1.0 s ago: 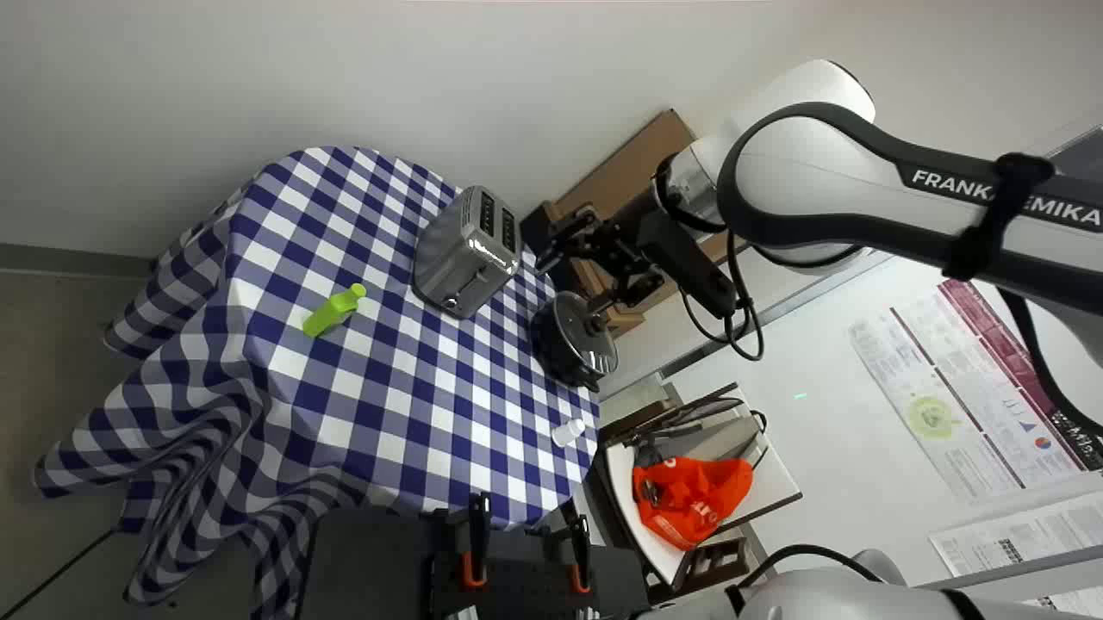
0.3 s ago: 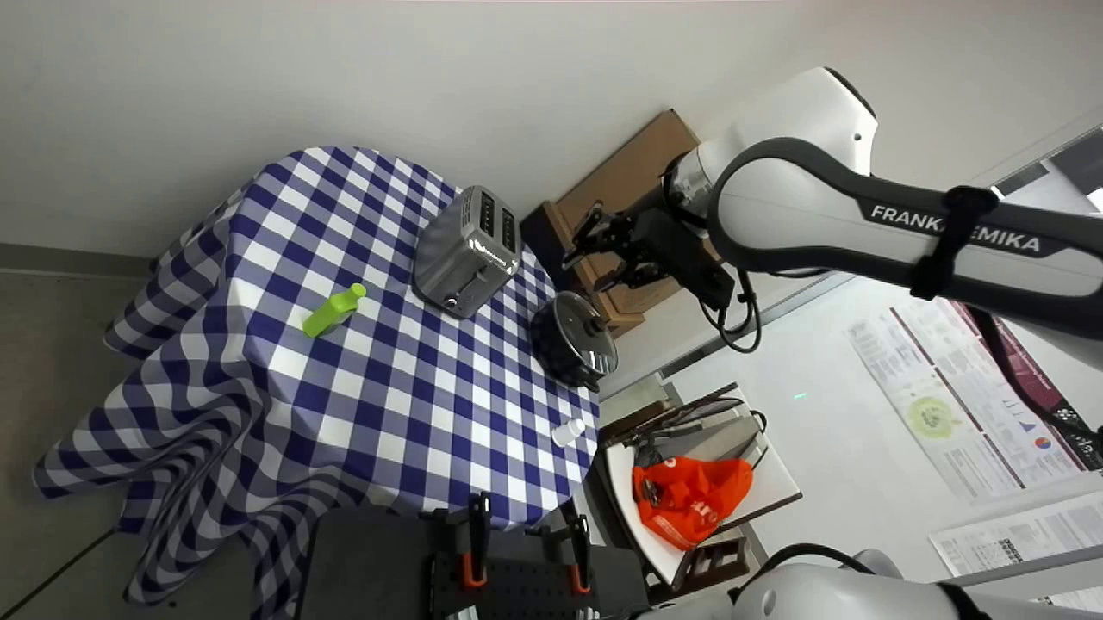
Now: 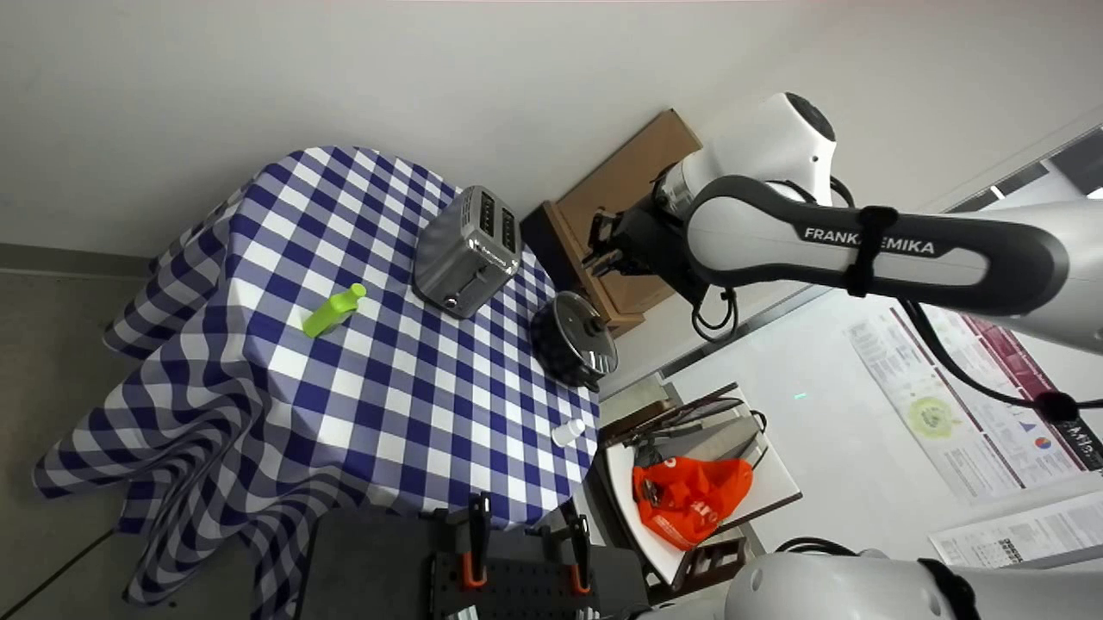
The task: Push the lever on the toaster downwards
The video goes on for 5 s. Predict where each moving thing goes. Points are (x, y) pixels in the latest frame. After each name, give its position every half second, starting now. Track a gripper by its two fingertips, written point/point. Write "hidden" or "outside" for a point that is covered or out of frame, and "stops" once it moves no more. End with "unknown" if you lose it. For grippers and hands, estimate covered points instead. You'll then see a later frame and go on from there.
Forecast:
toaster lever: (481, 274) (481, 274) (481, 274) (481, 274) (478, 276) (472, 280) (463, 288) stops
gripper: (595, 271)/(585, 262) (556, 260)/(556, 260) (505, 253)/(504, 253) (495, 261)/(494, 261) (482, 273)/(481, 273) (475, 281)/(474, 281) (464, 291)/(463, 291) (463, 291)/(463, 291) (448, 289)/(447, 289) (482, 302)/(482, 302) (522, 299)/(512, 293)

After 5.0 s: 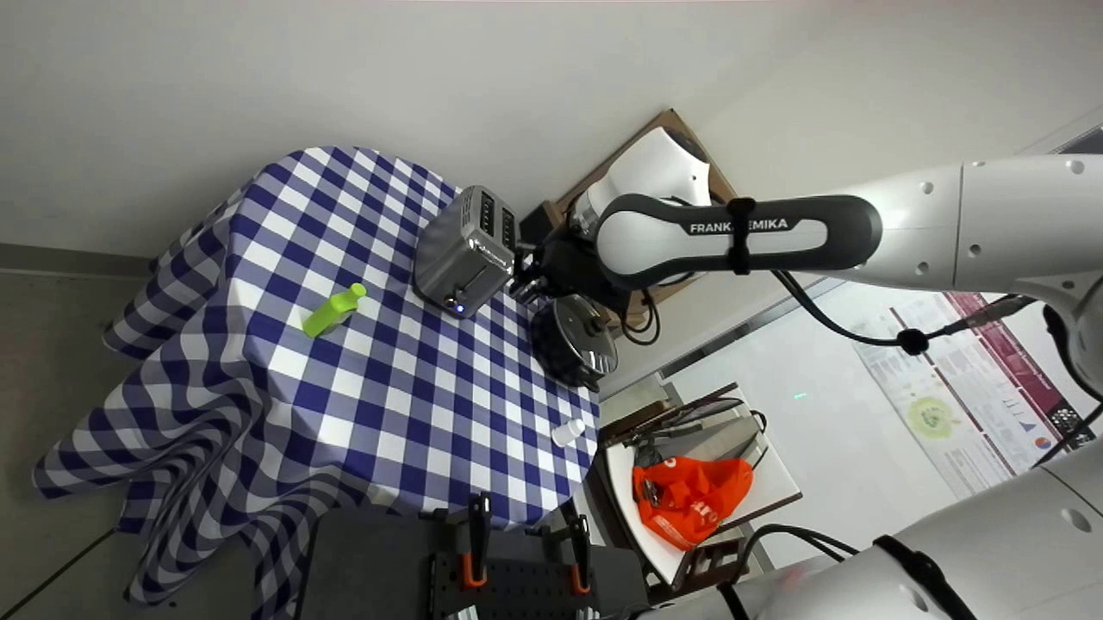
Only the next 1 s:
gripper: (522, 299)/(512, 293) (550, 306)/(521, 280) (606, 330)/(571, 298)

